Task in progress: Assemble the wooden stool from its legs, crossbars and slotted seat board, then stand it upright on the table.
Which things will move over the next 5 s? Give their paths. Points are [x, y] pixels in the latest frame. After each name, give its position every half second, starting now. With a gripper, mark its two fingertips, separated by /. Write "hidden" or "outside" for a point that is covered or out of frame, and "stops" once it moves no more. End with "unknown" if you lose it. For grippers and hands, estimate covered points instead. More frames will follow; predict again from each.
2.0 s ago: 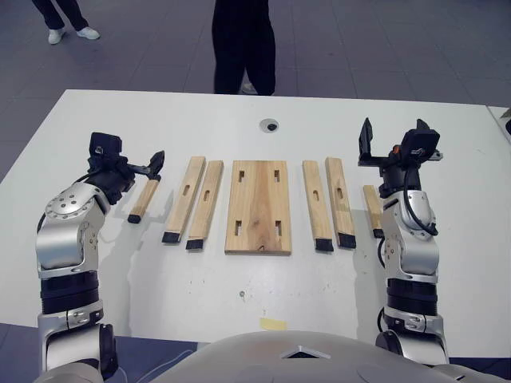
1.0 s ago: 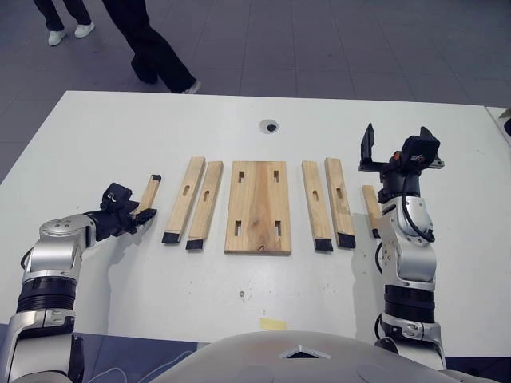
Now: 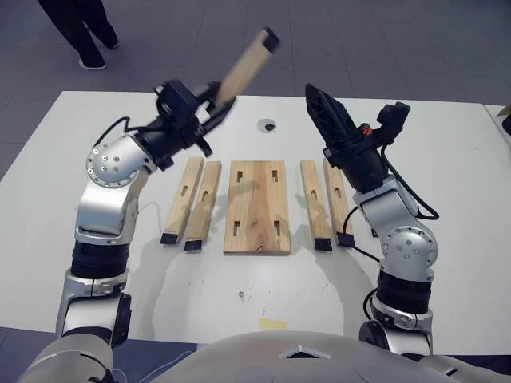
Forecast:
short wooden crossbar: [243, 72] [285, 115] [283, 117] [306, 142] [328, 166] [340, 181] [339, 182] [337, 182] stops
wooden leg with black tip: [315, 204] [316, 204] [316, 204] [316, 204] [316, 204] [318, 204] [323, 205] [327, 205] stops
left gripper: [220, 82]/[236, 98] [262, 120]/[272, 139] [262, 123]/[272, 140] [214, 96]/[242, 113] [165, 69]/[212, 85] [140, 54]/[197, 70] [148, 58]/[203, 75] [156, 62]/[209, 80] [157, 60]/[211, 80] [157, 58]/[211, 78] [154, 57]/[209, 77]
right gripper: [307, 85]/[326, 96] [279, 69]/[302, 86] [285, 93]/[299, 99] [309, 121]/[321, 125] [332, 148]/[343, 152] [346, 165]/[356, 166] [344, 165]/[355, 163] [341, 165]/[353, 159] [346, 137]/[365, 134] [355, 49]/[405, 49] [331, 11]/[397, 8]

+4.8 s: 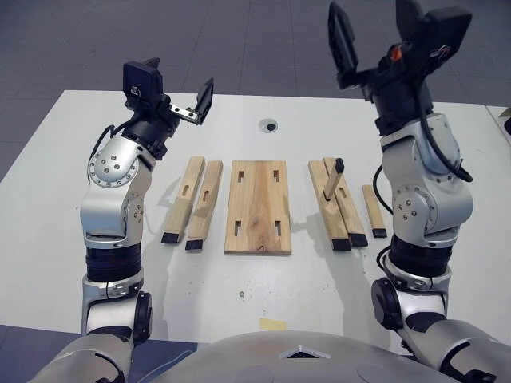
short wooden crossbar: [334, 180] [334, 181] [334, 181] [334, 181] [333, 181] [334, 181] [333, 181] [331, 181] [332, 175] [313, 155] [294, 135]
wooden leg with black tip: [329, 205] [329, 205] [328, 205] [329, 205] [328, 205] [327, 205] [325, 205] [325, 205] [321, 197] [295, 163] [269, 129]
left gripper: [158, 57]/[212, 77] [149, 56]/[204, 75] [138, 61]/[193, 79] [127, 86]/[180, 102] [138, 94]/[189, 112] [142, 94]/[192, 112] [146, 97]/[196, 115] [153, 98]/[202, 117] [167, 90]/[213, 108] [208, 72]/[241, 80] [249, 53]/[270, 51]
right gripper: [332, 2]/[401, 0] [329, 25]/[392, 19] [324, 68]/[379, 59] [308, 180]/[351, 172] [309, 218]/[347, 214] [312, 224]/[350, 218] [309, 228]/[345, 219] [318, 224]/[345, 217] [321, 219]/[343, 212] [301, 196]/[323, 185] [282, 173]/[304, 158]

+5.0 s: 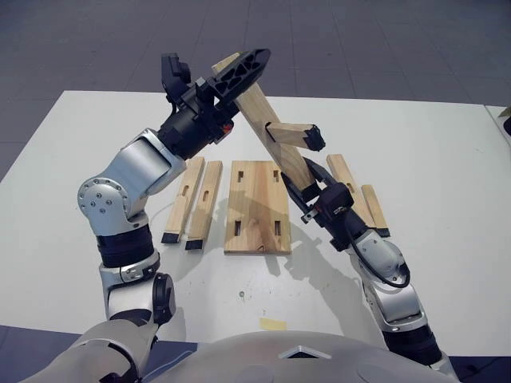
short wooden crossbar: [294, 135] [302, 144] [311, 130] [258, 167] [229, 181] [224, 184] [221, 187] [226, 197] [248, 216] [254, 211] [255, 210]
wooden leg with black tip: [269, 129] [271, 129] [270, 125] [222, 158] [193, 172] [186, 178] [180, 183] [184, 191] [207, 199] [212, 192] [213, 190]
left gripper: [249, 53]/[270, 51] [248, 53]/[266, 53] [244, 51]/[258, 49] [195, 99]/[209, 97] [166, 122]/[180, 120] [156, 133]/[170, 130] [147, 141]/[162, 137] [154, 152]/[169, 150] [188, 165]/[204, 168] [120, 76]/[153, 76] [120, 135]/[161, 142]
right gripper: [282, 173]/[304, 158] [283, 175]/[306, 160] [283, 177]/[310, 162] [285, 219]/[314, 198] [288, 238]/[319, 216] [295, 241]/[327, 219] [299, 241]/[331, 218] [299, 239]/[331, 214] [298, 231]/[330, 207] [294, 230]/[326, 207] [292, 229]/[324, 208]

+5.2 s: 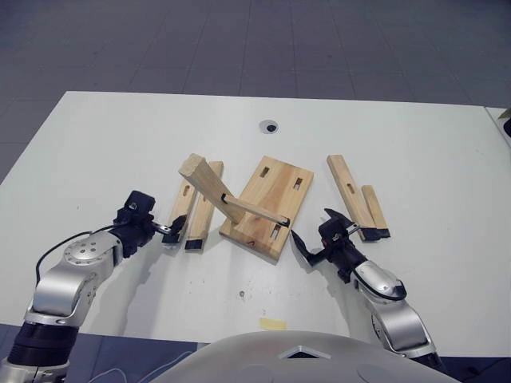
short wooden crossbar: [255, 210] [255, 210] [256, 210] [259, 212] [264, 217] [268, 219] [271, 221] [273, 222] [275, 223] [278, 216] [295, 187]
wooden leg with black tip: [213, 190] [213, 190] [214, 190] [215, 193] [217, 201] [220, 206] [223, 208] [224, 210] [225, 211] [231, 207] [254, 191]
wooden leg with black tip: [184, 199] [177, 199] [178, 190] [203, 147] [281, 81] [306, 81] [330, 87] [364, 86] [389, 87] [379, 106] [372, 139]
slotted wooden seat board: [268, 207] [268, 207] [269, 207] [269, 208] [270, 210] [271, 210] [272, 211] [273, 211] [273, 211] [274, 207] [276, 189]
left gripper: [145, 203]/[186, 215] [158, 217]/[180, 228] [154, 205]/[174, 216] [167, 167]/[185, 182] [217, 107]/[233, 135] [236, 105]/[249, 135] [235, 128]/[243, 166] [227, 157]/[230, 209] [225, 180]/[224, 239] [239, 183]/[240, 219] [262, 163]/[271, 187]
right gripper: [291, 230]/[324, 209] [292, 230]/[326, 210] [294, 227]/[329, 208] [321, 167]/[345, 157] [376, 28]/[367, 36] [362, 13]/[352, 32] [375, 22]/[367, 43] [416, 26]/[410, 45] [446, 31]/[440, 48] [421, 57]/[421, 70] [387, 99]/[398, 105]

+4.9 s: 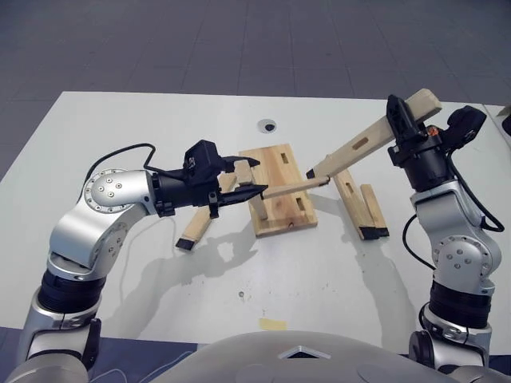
short wooden crossbar: [294, 188] [302, 185] [310, 182] [307, 180] [302, 181] [304, 176] [298, 178] [289, 171] [285, 169] stops
wooden leg with black tip: [252, 191] [262, 191] [271, 191] [271, 191] [268, 190] [268, 190] [265, 187] [253, 178] [247, 174] stops
wooden leg with black tip: [374, 136] [364, 150] [354, 164] [347, 159] [341, 160] [343, 156] [336, 160] [326, 155] [322, 153] stops
slotted wooden seat board: [276, 189] [277, 188] [277, 186] [276, 186] [275, 186] [275, 186] [274, 186] [268, 180] [266, 177] stops
left gripper: [260, 163]/[268, 187] [271, 163]/[280, 187] [282, 164]/[292, 188] [281, 164]/[293, 186] [277, 161]/[290, 183] [276, 160]/[289, 182] [272, 157]/[284, 179] [255, 145]/[268, 169] [238, 109]/[262, 144] [192, 13]/[240, 34] [167, 90]/[213, 108]
right gripper: [391, 96]/[402, 102] [370, 114]/[382, 115] [348, 132]/[362, 128] [334, 129]/[348, 124] [327, 132]/[342, 125] [341, 120]/[354, 117] [331, 128]/[344, 125] [329, 111]/[348, 106] [343, 38]/[378, 33] [307, 72]/[350, 63] [399, 0]/[423, 2]

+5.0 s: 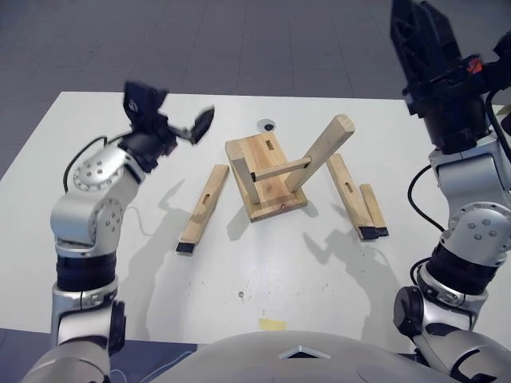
short wooden crossbar: [281, 169] [290, 167] [268, 144] [246, 121] [234, 107] [233, 107] [231, 107] [237, 109] [254, 120] [283, 146] [300, 161]
wooden leg with black tip: [245, 176] [254, 177] [234, 152] [213, 126] [203, 111] [202, 111] [201, 111] [210, 115] [236, 132] [260, 157] [275, 172]
wooden leg with black tip: [319, 154] [327, 151] [301, 129] [276, 107] [263, 93] [261, 93] [260, 93] [264, 93] [273, 97] [308, 122] [330, 137]
slotted wooden seat board: [264, 176] [269, 176] [253, 157] [237, 137] [228, 126] [226, 126] [226, 126] [228, 129] [232, 143] [254, 162] [267, 174]
left gripper: [167, 90]/[213, 108] [241, 143]/[276, 174] [225, 127]/[261, 154] [209, 110]/[246, 134] [174, 82]/[214, 107] [181, 46]/[218, 76] [193, 55]/[224, 81] [205, 94]/[229, 113] [231, 102]/[251, 118] [277, 113]/[297, 146] [270, 72]/[303, 99]
right gripper: [399, 0]/[423, 2] [324, 79]/[353, 60] [311, 106]/[343, 79] [297, 134]/[333, 99] [291, 151]/[329, 113] [292, 153]/[331, 117] [290, 156]/[328, 120] [289, 158]/[327, 123] [292, 156]/[331, 124] [282, 174]/[314, 133] [269, 174]/[302, 132]

